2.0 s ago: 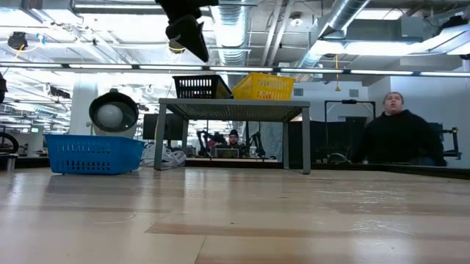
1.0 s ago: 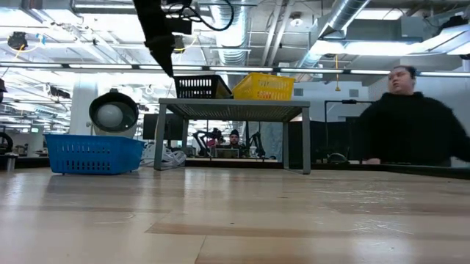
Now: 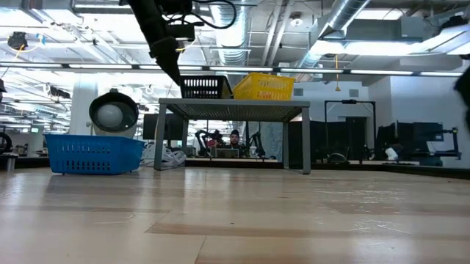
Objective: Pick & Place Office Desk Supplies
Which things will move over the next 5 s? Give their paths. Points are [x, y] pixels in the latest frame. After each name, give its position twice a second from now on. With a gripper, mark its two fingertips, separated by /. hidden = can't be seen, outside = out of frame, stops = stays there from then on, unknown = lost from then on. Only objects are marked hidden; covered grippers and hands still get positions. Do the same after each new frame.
black plastic basket: [206, 88] [209, 88] [212, 88] [214, 88] [217, 88] [220, 88] [224, 87] [227, 87] stops
yellow plastic basket: [264, 88] [264, 88] [264, 88] [265, 88] [266, 88] [268, 88] [272, 88] stops
robot's left gripper: [180, 84]/[180, 84] [186, 88]/[186, 88] [182, 93]/[182, 93] [187, 95]/[187, 95] [192, 101]/[192, 101] [195, 100]/[195, 100] [198, 99]/[198, 99] [202, 96]/[202, 96] [204, 95]/[204, 95] [199, 98]/[199, 98] [180, 78]/[180, 78]

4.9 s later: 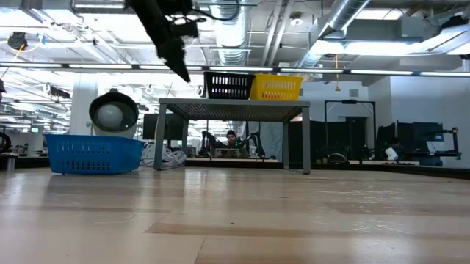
blue plastic basket: [95, 154] [95, 154] [95, 154] [95, 154] [94, 154] [94, 151] [95, 138] [96, 117] [103, 93] [123, 74] [141, 72]
robot's left gripper: [190, 83]/[190, 83] [132, 65]/[129, 62] [80, 110]/[72, 108] [86, 137]/[78, 138] [85, 152]/[78, 152] [87, 155]/[86, 155] [88, 137]/[88, 137] [97, 117]/[97, 117] [98, 91]/[98, 91] [121, 72]/[121, 72] [140, 67]/[140, 67]

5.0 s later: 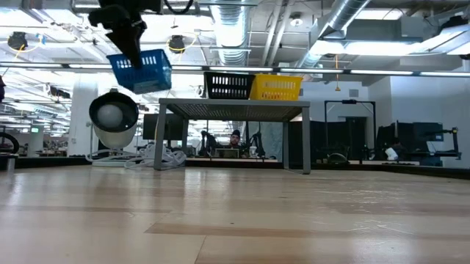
blue plastic basket: [141, 72] [162, 76] [169, 80] [176, 84] [180, 85] stops
robot's left gripper: [140, 67]/[140, 67] [159, 72]/[159, 72] [167, 72]/[167, 72] [175, 84]/[175, 84] [178, 84]/[178, 84] [182, 83]/[182, 83] [181, 83]/[180, 83] [184, 78]/[183, 79] [182, 57]/[181, 57] outside outside

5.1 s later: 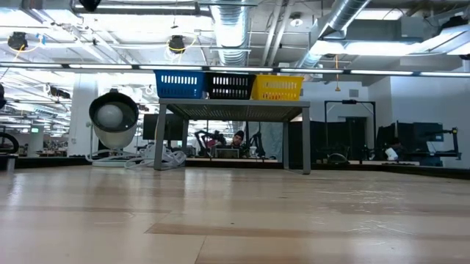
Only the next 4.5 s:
robot's left gripper: outside [121, 12]/outside [129, 29]/[119, 17] [122, 41]/[110, 30] [120, 59]/[108, 48] [122, 65]/[111, 56] [120, 74]/[108, 65] stops
robot's right gripper: outside outside outside/[416, 2] [440, 12]/[428, 21] [442, 25]/[431, 32] stops

